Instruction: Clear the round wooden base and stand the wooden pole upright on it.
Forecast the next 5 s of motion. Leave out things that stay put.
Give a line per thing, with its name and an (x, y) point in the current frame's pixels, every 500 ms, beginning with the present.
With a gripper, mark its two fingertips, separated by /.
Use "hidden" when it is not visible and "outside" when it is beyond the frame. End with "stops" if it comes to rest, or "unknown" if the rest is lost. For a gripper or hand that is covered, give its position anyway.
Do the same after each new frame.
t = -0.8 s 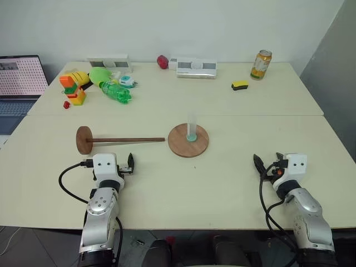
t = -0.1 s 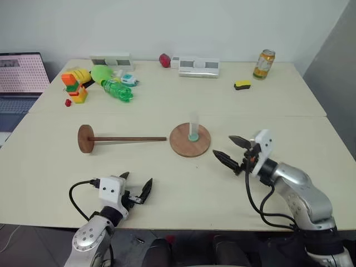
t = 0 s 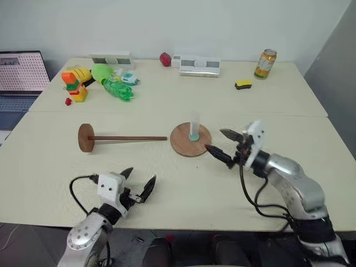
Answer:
clear tube with teal cap: (192, 127) (192, 127) (192, 127) (229, 114) (266, 117) (270, 120) stops
left gripper: (133, 167)/(156, 175) (141, 155)/(163, 168) (146, 149)/(168, 164) (160, 149)/(180, 166) (175, 146)/(191, 166) (172, 150)/(188, 169) (153, 151)/(173, 160) (137, 150)/(147, 149) (113, 147)/(115, 141) (104, 138)/(105, 129) (108, 130)/(110, 121)
right gripper: (205, 145)/(220, 130) (192, 131)/(207, 118) (186, 121)/(197, 113) (222, 103)/(232, 99) (260, 105)/(268, 103) (269, 99)/(290, 97) (236, 101)/(259, 89) (205, 135)/(219, 113) (196, 161)/(205, 135) (193, 161)/(203, 133) (193, 156)/(204, 128)

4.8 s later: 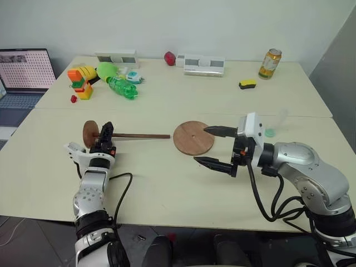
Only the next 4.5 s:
wooden pole with disc top: (107, 139) (104, 132) (102, 125) (113, 102) (144, 93) (175, 84) (185, 81) (182, 82) (180, 86) (179, 91)
left gripper: (108, 132)/(110, 122) (107, 127)/(109, 120) (107, 123)/(108, 118) (120, 103)/(122, 101) (151, 97)/(154, 97) (183, 91)/(186, 94) (193, 89)/(196, 94) (191, 91)/(194, 95) (188, 94)/(191, 99) (186, 99)/(189, 103)
right gripper: (194, 157)/(204, 129) (192, 153)/(203, 125) (191, 149)/(203, 122) (195, 142)/(209, 117) (201, 142)/(219, 121) (207, 143)/(228, 125) stops

